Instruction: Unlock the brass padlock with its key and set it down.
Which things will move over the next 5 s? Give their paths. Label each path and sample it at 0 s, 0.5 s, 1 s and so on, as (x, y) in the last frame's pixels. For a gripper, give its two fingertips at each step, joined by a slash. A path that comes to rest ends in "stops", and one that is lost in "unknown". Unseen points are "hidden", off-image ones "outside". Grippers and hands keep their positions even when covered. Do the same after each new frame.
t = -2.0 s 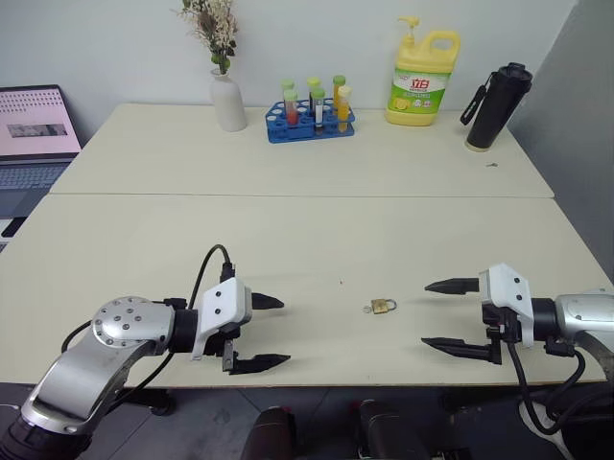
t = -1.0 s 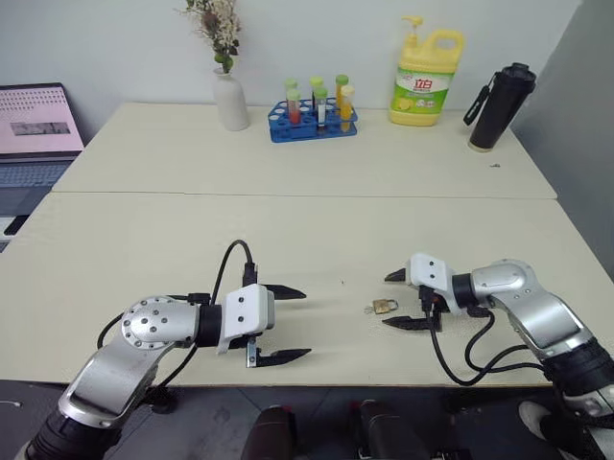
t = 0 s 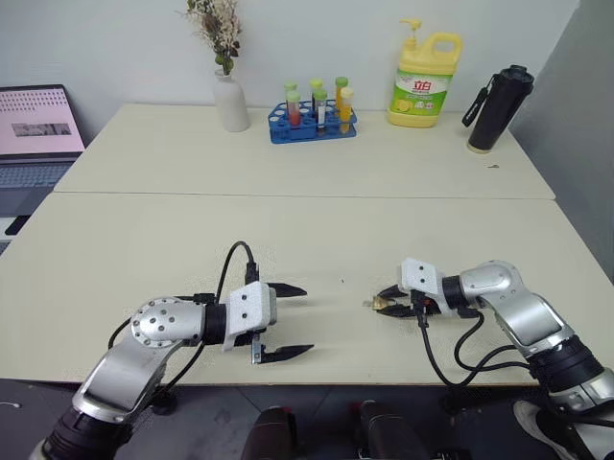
brass padlock: (384, 303) (394, 251) (370, 229) (368, 228) (367, 227) (366, 227) (366, 226) stops
small metal key: (369, 304) (379, 250) (353, 230) (351, 229) (350, 228) (348, 228) (348, 226) (348, 225) (349, 224) (347, 223) hidden
left gripper: (308, 292)/(315, 345) (323, 241)/(342, 281) (344, 213)/(363, 246) (346, 215)/(360, 238) (349, 220)/(356, 233) (351, 226)/(352, 229) (353, 224)/(352, 228) (352, 220)/(354, 227) (351, 210)/(359, 234) (356, 210)/(368, 241) (361, 218)/(368, 228)
right gripper: (377, 295)/(376, 311) (388, 242)/(388, 259) (364, 220)/(364, 238) (362, 219)/(362, 237) (360, 219)/(360, 236) (359, 218)/(359, 236) (358, 216)/(358, 234) stops

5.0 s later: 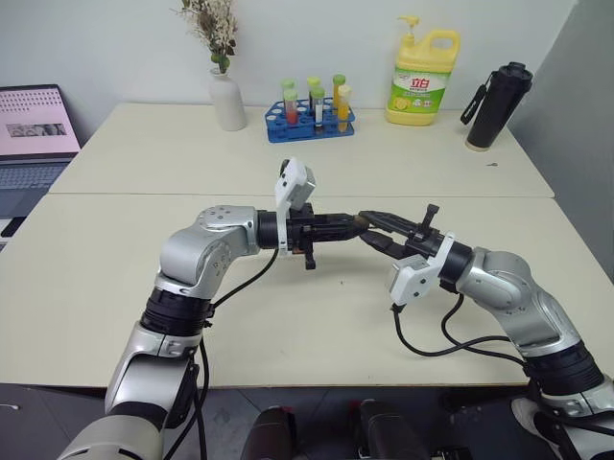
brass padlock: (366, 222) (368, 223) (369, 231) (369, 241) (369, 248) (369, 258) (366, 261) (366, 263) (353, 280) (353, 290) (350, 294)
left gripper: (361, 218)/(368, 228) (363, 221)/(370, 229) (362, 228)/(369, 237) (362, 237)/(368, 247) (362, 244)/(367, 256) (363, 253)/(368, 265) (359, 256)/(365, 268) (359, 255)/(365, 267) (347, 274)/(353, 284) (347, 286)/(354, 293) (353, 288)/(355, 294)
right gripper: (358, 213)/(359, 234) (360, 216)/(357, 240) (372, 224)/(366, 245) (383, 240)/(378, 248) (382, 246)/(381, 250) (379, 254)/(378, 258) (377, 262)/(376, 265) (378, 265)/(375, 271) (396, 282)/(392, 308) (382, 277)/(373, 327) (382, 278)/(373, 327)

